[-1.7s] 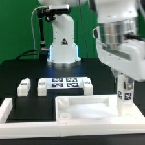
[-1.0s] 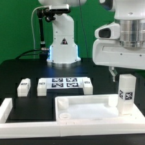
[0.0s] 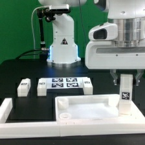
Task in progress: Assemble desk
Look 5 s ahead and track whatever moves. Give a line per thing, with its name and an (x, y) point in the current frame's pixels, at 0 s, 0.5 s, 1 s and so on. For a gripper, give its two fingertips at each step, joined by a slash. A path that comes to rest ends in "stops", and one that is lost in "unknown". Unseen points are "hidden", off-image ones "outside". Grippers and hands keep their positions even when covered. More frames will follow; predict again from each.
white desk leg: (126, 95) (127, 96) (127, 96) stops
gripper: (121, 84)/(133, 85) (123, 83)/(131, 86) (126, 84)/(129, 88) (125, 82)/(140, 89) (116, 84)/(142, 87) (120, 87)/(143, 87) (125, 86)/(136, 88) (130, 87)/(135, 90) (129, 86)/(137, 92) (126, 86)/outside (117, 90)/(142, 88)

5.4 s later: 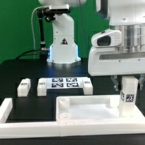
white desk leg: (128, 97) (126, 97) (125, 97) (125, 97) stops
gripper: (121, 90)/(137, 89) (124, 89)/(135, 91) (129, 89)/(135, 93) (131, 90)/(132, 94) (132, 87)/(133, 96) (136, 74)/(139, 82) (134, 72)/(140, 79) (128, 66)/(141, 69) (124, 73)/(143, 74) (109, 81)/(130, 81) (98, 85)/(118, 83)

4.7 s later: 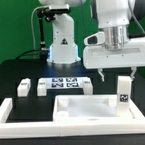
white desk leg: (87, 86) (87, 86) (87, 86) (87, 86) (87, 86) (87, 86) hidden hidden hidden (78, 68) (73, 69)
gripper: (108, 81)/(129, 80) (94, 84)/(114, 83) (88, 86)/(107, 84) (82, 85)/(101, 83) (80, 88)/(98, 87) (79, 89)/(97, 88) (84, 89)/(92, 89) (84, 89)/(92, 89) (79, 75)/(88, 75) (78, 75)/(87, 74) (66, 64)/(76, 62)

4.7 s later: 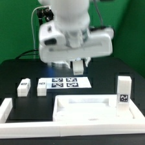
white desk leg: (124, 97) (124, 97) (124, 97) (124, 97) (124, 97) (124, 97) (124, 97) (122, 96) (121, 96) (120, 95) (120, 95)
white desk leg: (78, 68) (70, 70) (61, 73) (53, 77) (51, 84) (57, 88) (62, 92) (62, 95) (61, 96) stops
white desk top: (93, 109) (93, 109) (93, 109) (93, 109) (93, 109) (93, 109) (93, 109) (92, 109) (90, 109) (89, 108) (89, 108)
gripper: (74, 69)/(84, 68) (65, 64)/(75, 63) (53, 63)/(65, 61) (44, 64)/(56, 63) (45, 68)/(58, 68) (51, 75)/(62, 75) (56, 79)/(68, 79) (56, 83)/(67, 83) (53, 85)/(66, 86) (47, 85)/(72, 86) (48, 85)/(74, 84)

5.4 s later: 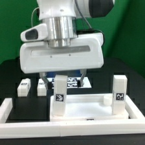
white desk leg: (120, 95) (120, 95) (122, 95) (123, 96) (126, 96) stops
white desk leg: (60, 96) (60, 96) (60, 96) (61, 97) (64, 97) (65, 97) (65, 97) (65, 97) (64, 97) (63, 97) (65, 98)
white desk top: (89, 108) (89, 108) (90, 108) (92, 109) (94, 109) stops
gripper: (51, 88)/(77, 86) (47, 90)/(72, 88) (54, 89)/(65, 90) (59, 88)/(65, 92) (67, 89)/(68, 93) (61, 88)/(73, 95) (54, 88)/(78, 90) (53, 86)/(74, 85) (57, 86)/(67, 87) (61, 85)/(63, 87) (61, 85)/(60, 88)

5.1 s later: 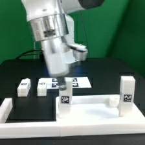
gripper: (62, 84)/(61, 89) (58, 87)/(74, 88) (52, 90)/(76, 87) (57, 89)/(67, 89) (63, 87)/(65, 91) (63, 88)/(63, 92) (58, 88)/(73, 91) (54, 90)/(78, 89) (59, 89)/(69, 90) (64, 88)/(67, 92) (67, 88)/(64, 93)

